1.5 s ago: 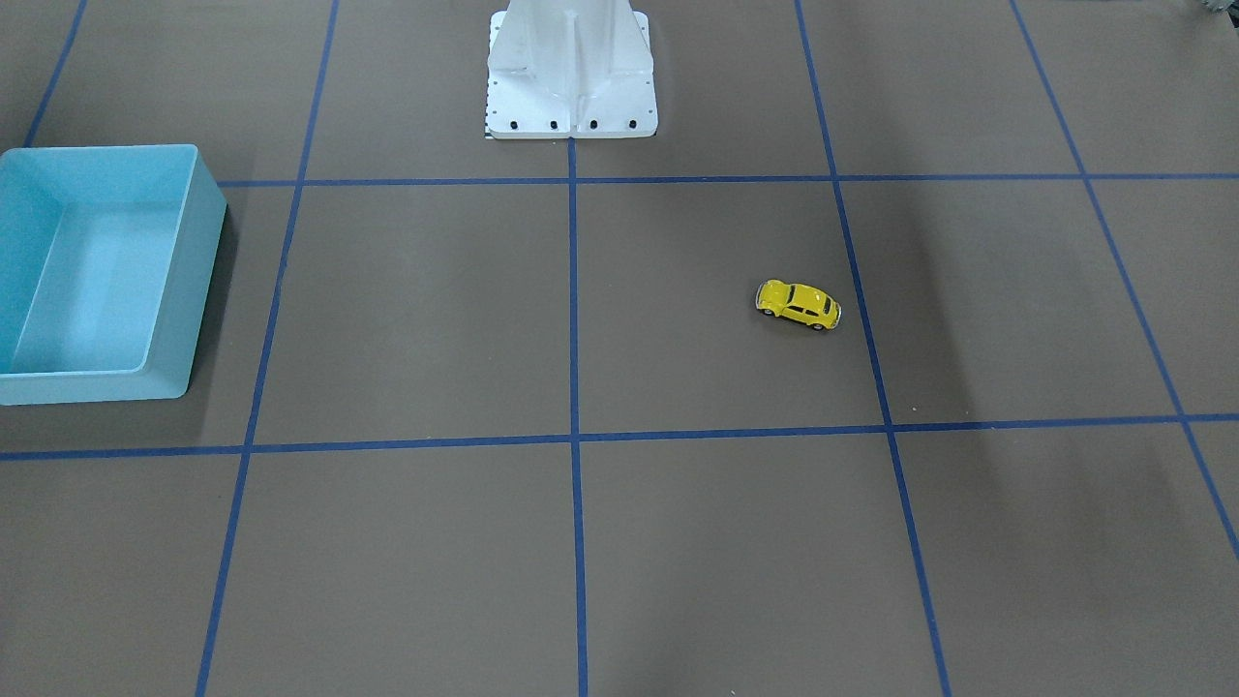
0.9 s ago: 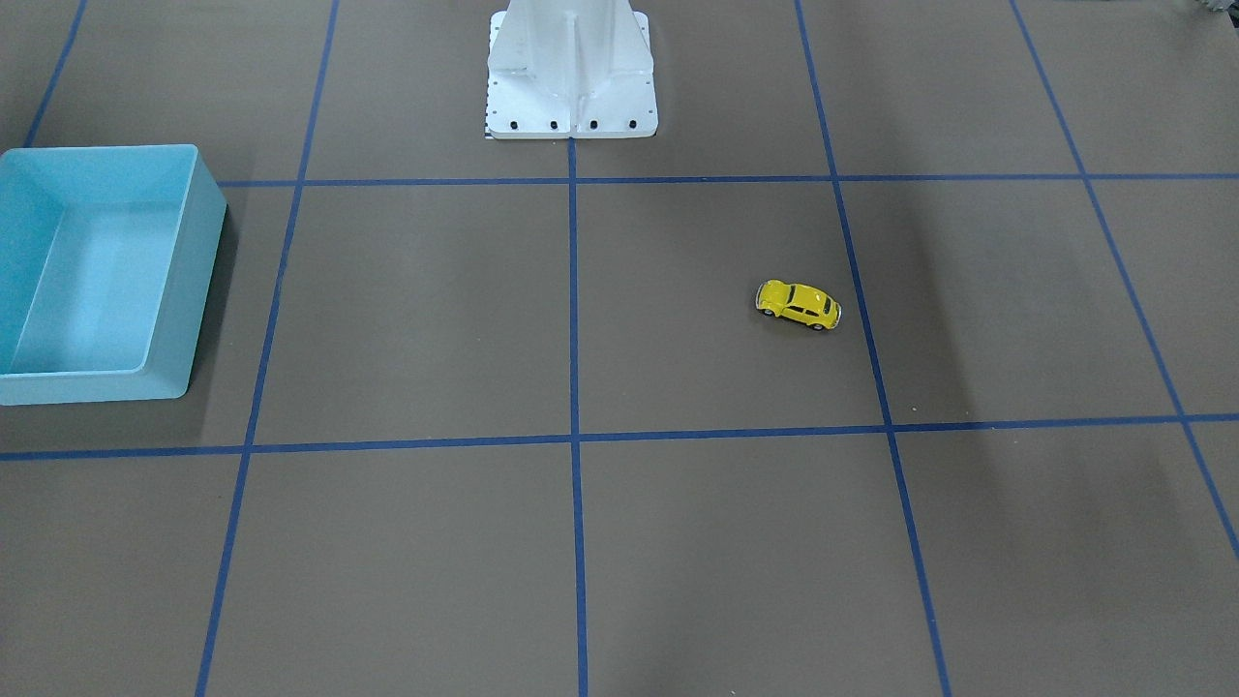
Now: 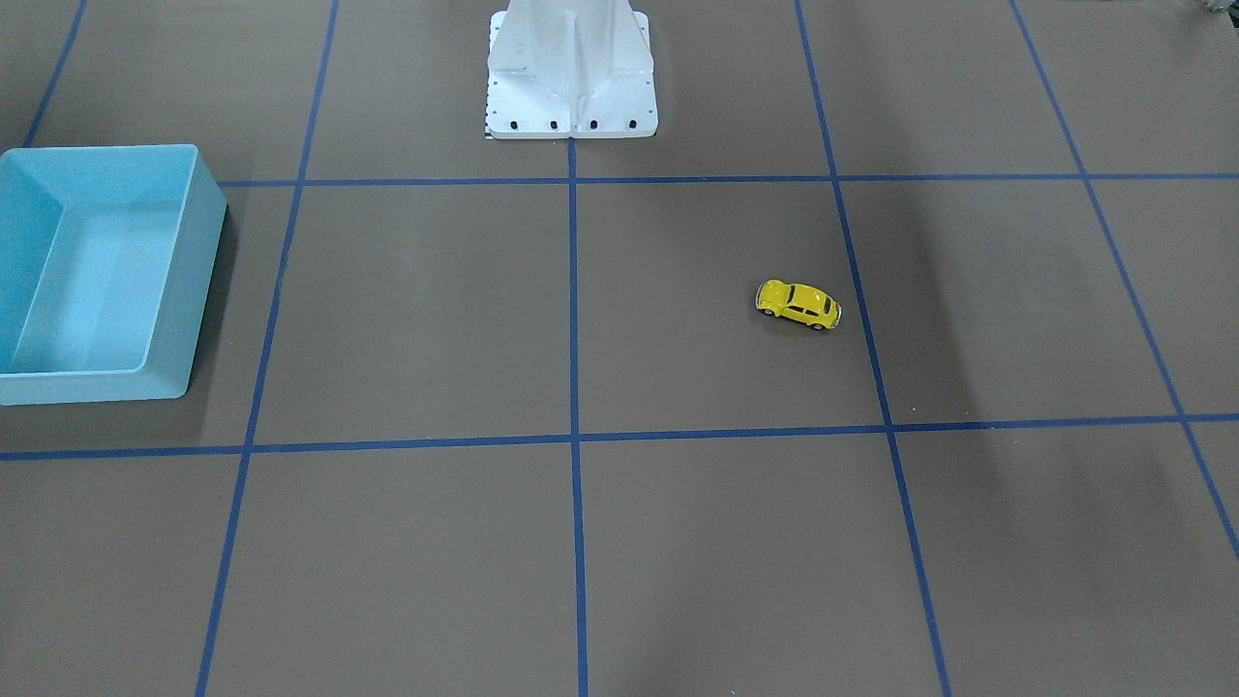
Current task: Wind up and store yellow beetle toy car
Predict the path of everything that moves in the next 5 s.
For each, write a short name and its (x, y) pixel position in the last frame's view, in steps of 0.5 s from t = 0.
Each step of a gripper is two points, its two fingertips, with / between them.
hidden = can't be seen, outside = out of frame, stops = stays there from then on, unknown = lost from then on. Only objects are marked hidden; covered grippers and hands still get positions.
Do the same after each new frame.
robot's left gripper: outside outside (1198, 321)/(1118, 280) (972, 273)/(912, 219) (833, 239)/(796, 187) (806, 239)/(796, 186) (791, 253)/(801, 199) (776, 292)/(790, 240) (773, 317)/(789, 265) (781, 325)/(795, 275) (781, 329)/(794, 281)

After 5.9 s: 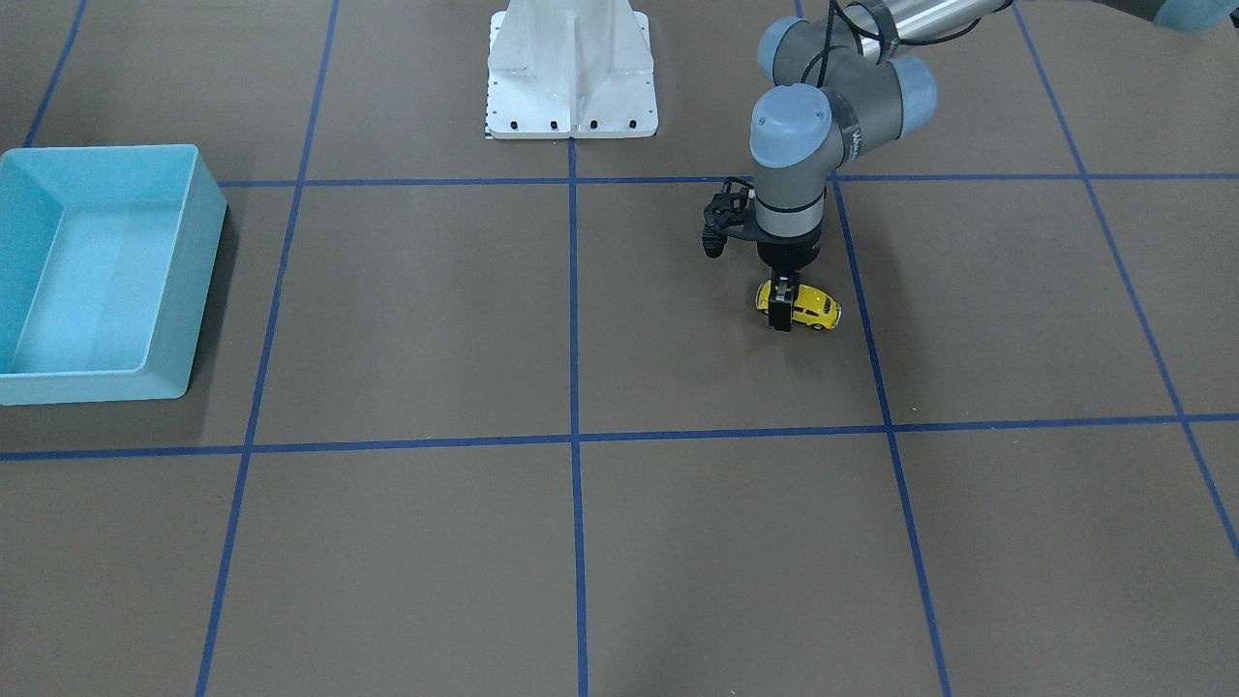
yellow beetle toy car: (798, 304) (799, 304) (801, 304) (809, 301) (822, 296) (815, 297) (807, 298) stops
robot's left gripper: (783, 330)/(792, 287) (776, 324)/(785, 284) (778, 323)/(786, 288) (792, 318)/(797, 290) (808, 316)/(807, 286) (814, 316)/(807, 287) (795, 316)/(788, 287) stops

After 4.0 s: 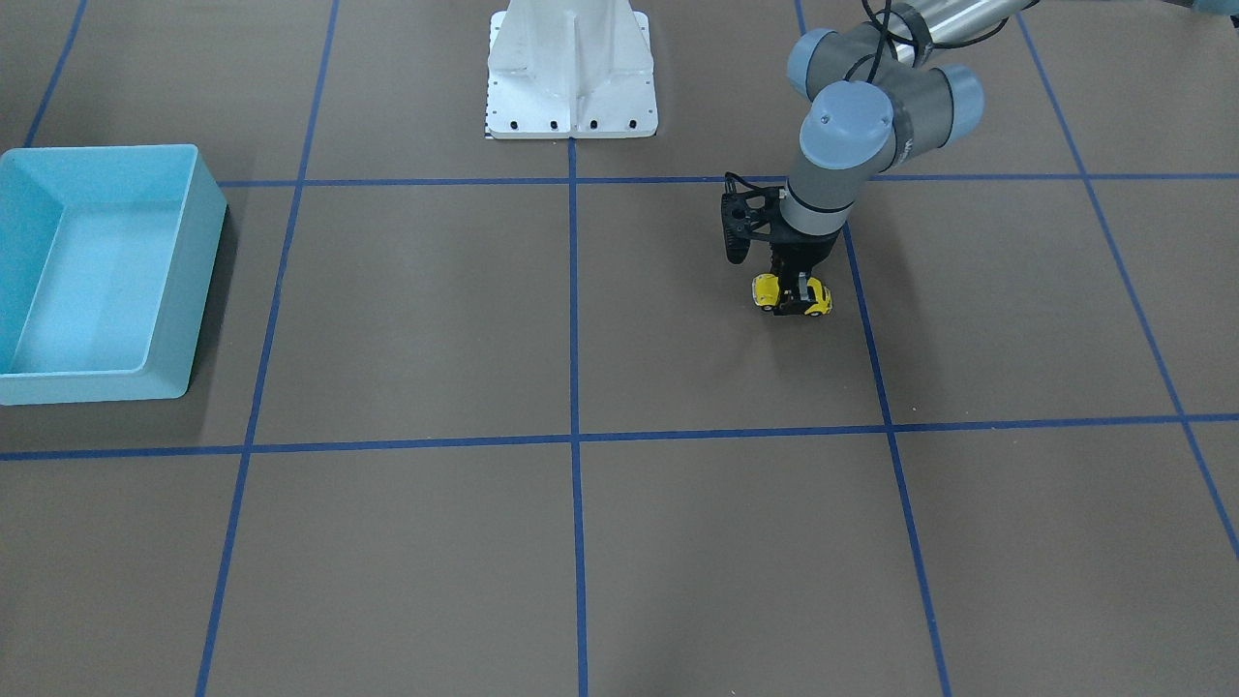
yellow beetle toy car: (792, 294) (795, 295) (799, 296) (804, 295) (812, 292) (820, 290) (820, 291) (815, 294) (819, 295) stops
robot's left gripper: (780, 313)/(775, 284) (783, 315)/(778, 286) (786, 316)/(781, 286) (792, 314)/(787, 285) (800, 313)/(796, 284) (808, 308)/(803, 279) (809, 307)/(804, 278) (804, 313)/(799, 284) stops

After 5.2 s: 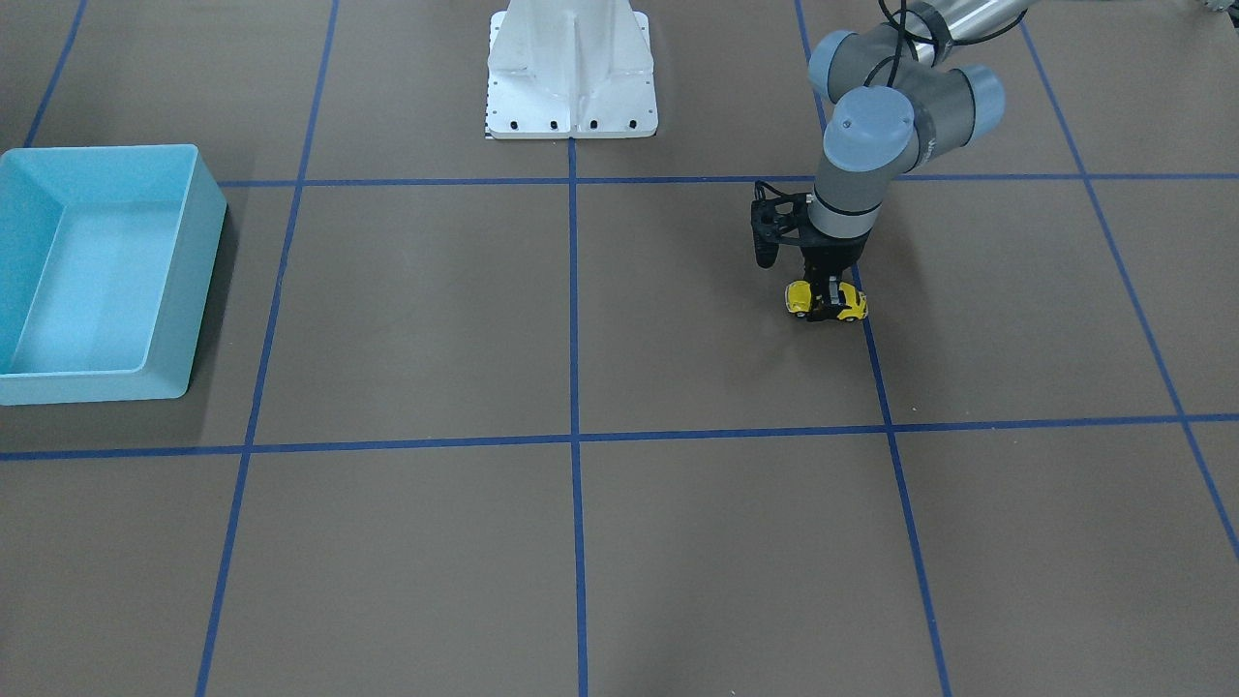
yellow beetle toy car: (827, 300) (829, 300) (833, 300) (838, 298) (844, 296) (851, 296) (857, 296) (862, 296) (835, 295) (795, 293) (761, 292)
robot's left gripper: (813, 319)/(809, 291) (815, 320)/(810, 291) (818, 320)/(814, 291) (824, 318)/(820, 290) (831, 316)/(827, 288) (839, 315)/(834, 287) (845, 315)/(840, 287) (850, 315)/(844, 287) (855, 314)/(849, 286) (862, 323)/(851, 273) (863, 324)/(852, 273)

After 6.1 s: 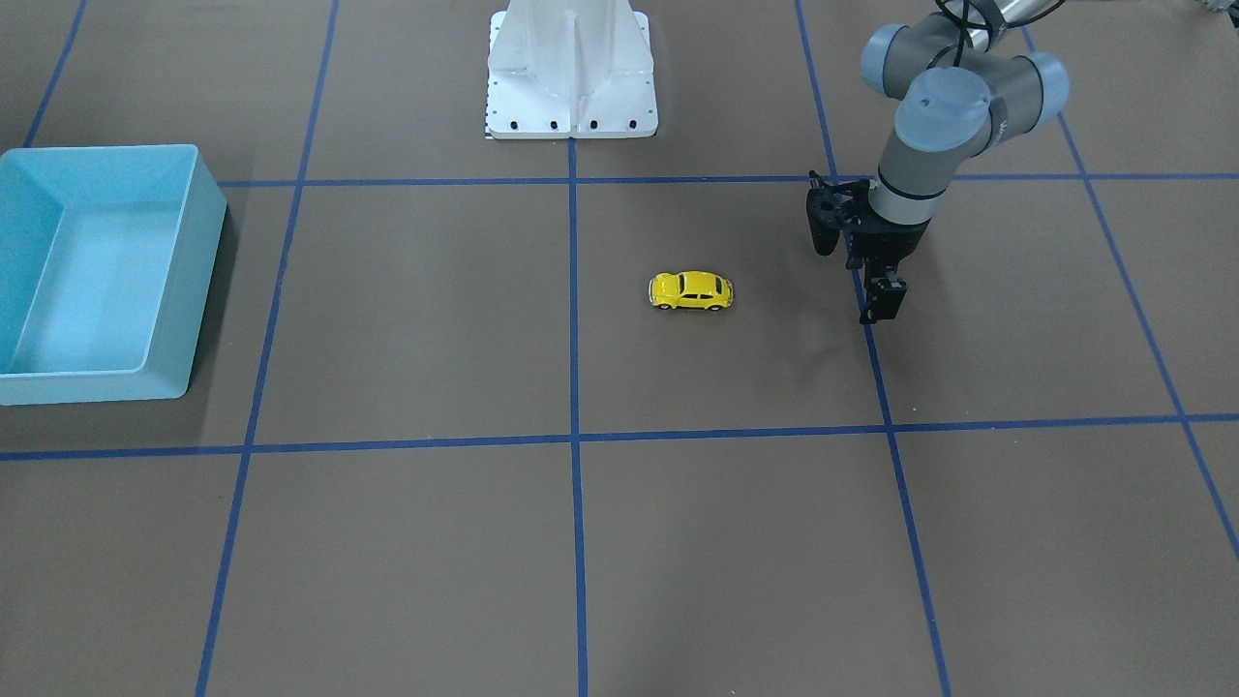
robot's left gripper: (865, 322)/(853, 271) (865, 323)/(853, 271) (869, 323)/(856, 272) (912, 330)/(891, 275) (1067, 339)/(1018, 283) (1230, 321)/(1156, 272) outside outside outside stops
robot's right gripper: outside outside outside outside outside outside (87, 301)/outside (186, 316)/(114, 383) (211, 336)/(142, 406) (235, 351)/(168, 425) (337, 343)/(288, 420)

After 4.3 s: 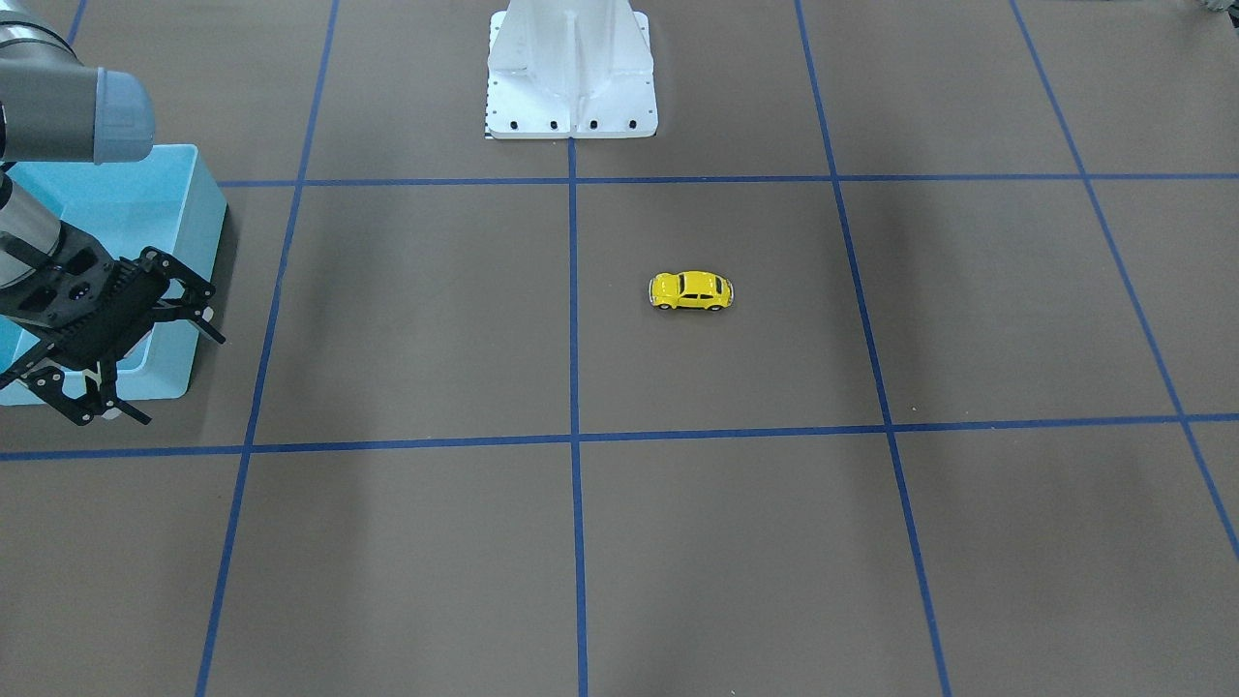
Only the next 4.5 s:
robot's right gripper: (217, 342)/(149, 414) (282, 355)/(224, 430) (443, 311)/(413, 386) (583, 266)/(571, 331) (667, 255)/(663, 312) (693, 249)/(689, 305) (697, 249)/(695, 303) (701, 253)/(699, 306) (705, 259)/(703, 311) (715, 270)/(714, 296)

